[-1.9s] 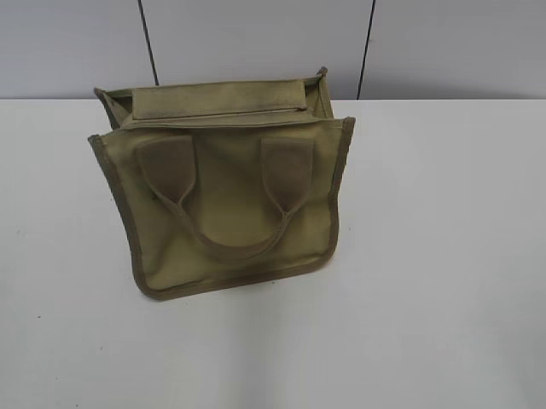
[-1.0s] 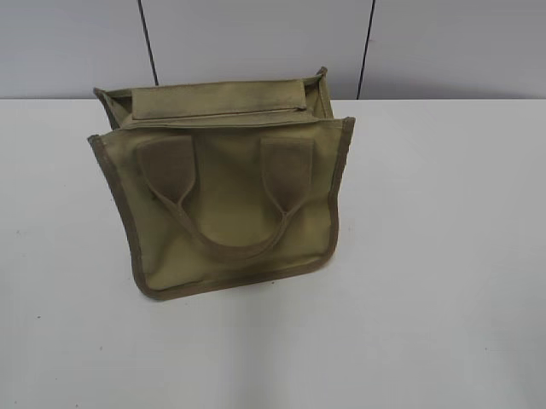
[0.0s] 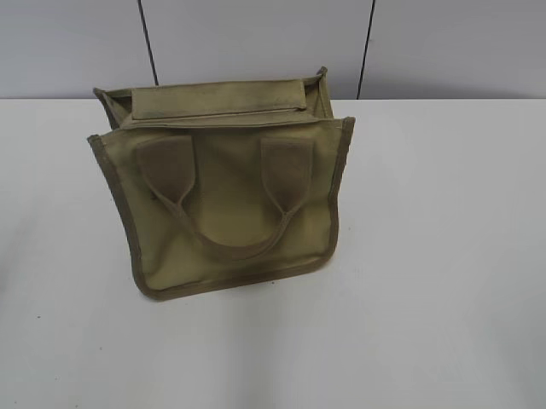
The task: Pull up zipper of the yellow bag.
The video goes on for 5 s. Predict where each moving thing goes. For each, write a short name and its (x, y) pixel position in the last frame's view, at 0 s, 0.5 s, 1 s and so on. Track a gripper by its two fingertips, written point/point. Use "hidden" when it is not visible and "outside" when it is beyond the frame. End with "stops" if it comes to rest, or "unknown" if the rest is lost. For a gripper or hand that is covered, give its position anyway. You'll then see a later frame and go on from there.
metal zipper pull: hidden hidden hidden hidden hidden (84, 135) (90, 126) (92, 115) (88, 104) (83, 87) (83, 87)
robot's left gripper: outside outside/(6, 141) (104, 186)/(123, 195) (141, 194)/(155, 201) (156, 189)/(166, 194) (153, 181)/(153, 181) (103, 139)/(104, 139) (78, 108)/(78, 108) (61, 83)/(61, 83) (55, 57)/(55, 57) (55, 58)/(56, 58)
robot's right gripper: outside outside outside outside outside outside outside outside outside (521, 109)/outside (240, 77)/(304, 81)

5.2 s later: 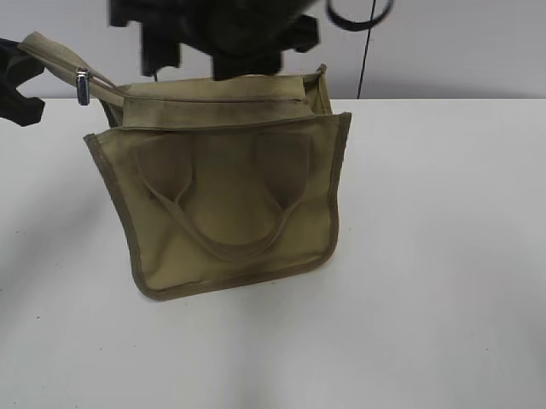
metal zipper pull: (83, 87) (83, 87) (83, 87) (79, 82) (66, 72) hidden hidden (80, 89) stops
robot's left gripper: (55, 58)/(56, 58) (55, 58)/(56, 58) (55, 58)/(56, 58) (57, 55)/(57, 55) (53, 49)/(54, 49) (53, 48)/(54, 48) (54, 47)/(54, 48) (54, 47)/(55, 47) (54, 47)/(55, 47) (57, 47)/(57, 47) (47, 62)/(47, 63)
robot's right gripper: (138, 72)/(199, 77) (54, 94)/(93, 99) (58, 100)/(93, 106) (73, 95)/(85, 98) (81, 85)/(81, 85) (55, 97)/(87, 106) (53, 92)/(79, 101) (76, 95)/(78, 96) (84, 96)/(84, 96) (89, 103)/(89, 103) (126, 102)/(126, 102)

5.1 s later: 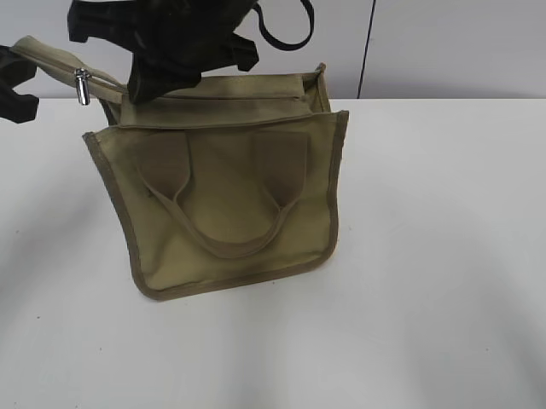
metal zipper pull: (83, 87) (83, 87) (82, 90) (71, 81) (83, 89) (95, 98) (105, 104) (106, 93) (107, 82) (110, 79) (116, 83)
robot's left gripper: (47, 63)/(47, 63) (48, 59)/(48, 59) (51, 52)/(51, 52) (42, 34)/(43, 35) (41, 39)/(42, 39) (38, 87)/(39, 87) (43, 80)/(44, 80) (44, 53)/(44, 53) (50, 41)/(51, 41) (51, 41)/(51, 41) (49, 58)/(49, 59)
robot's right gripper: (124, 101)/(124, 101) (60, 67)/(91, 75) (51, 84)/(80, 94) (63, 79)/(73, 83) (69, 92)/(77, 94) (143, 97)/(143, 97) (115, 90)/(139, 93) (77, 96)/(112, 103) (102, 85)/(112, 87) (111, 93)/(112, 93) (119, 87)/(119, 87)

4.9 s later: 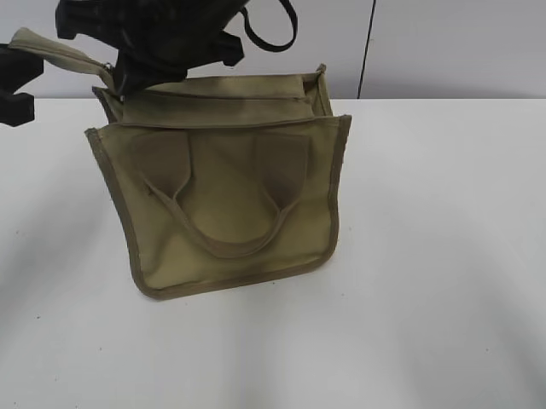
metal zipper pull: (114, 82) (127, 88) (136, 96) (141, 102) (141, 106) (140, 111) (142, 112) (140, 105) (137, 97) (140, 92) (194, 102)
robot's left gripper: (49, 57)/(50, 57) (46, 75)/(47, 75) (44, 86)/(44, 86) (51, 79)/(51, 79) (54, 70)/(55, 71) (56, 64)/(57, 64) (56, 64)/(57, 64) (58, 56)/(59, 56) (61, 42)/(62, 43) (60, 45)/(60, 46) (56, 59)/(57, 59)
robot's right gripper: (117, 88)/(117, 88) (133, 93)/(133, 93) (211, 109)/(211, 109) (121, 90)/(146, 86) (123, 107)/(142, 102) (130, 112)/(133, 111) (134, 114)/(135, 114) (125, 121)/(144, 111) (128, 121)/(134, 118) (122, 91)/(128, 88) (181, 122)/(186, 118)

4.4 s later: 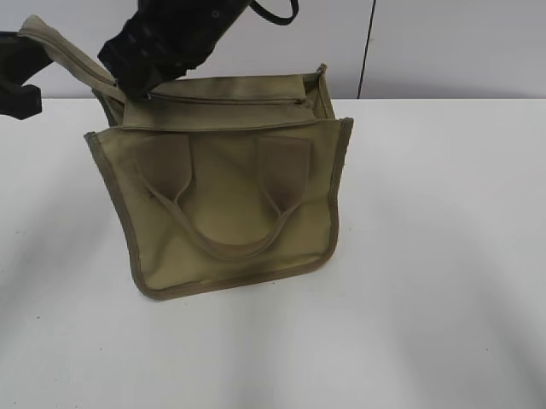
metal zipper pull: (134, 90) (188, 100) (229, 108) hidden (291, 91) stops
robot's left gripper: (60, 44)/(60, 44) (57, 58)/(57, 58) (46, 67)/(46, 67) (47, 65)/(48, 65) (6, 177)/(52, 184) outside/(18, 240) outside outside stops
robot's right gripper: (120, 92)/(126, 89) (173, 119)/(179, 115) (242, 111)/(247, 108) (321, 98)/(327, 96) (327, 61)/(369, 47) (434, 137)/(483, 112) outside outside stops

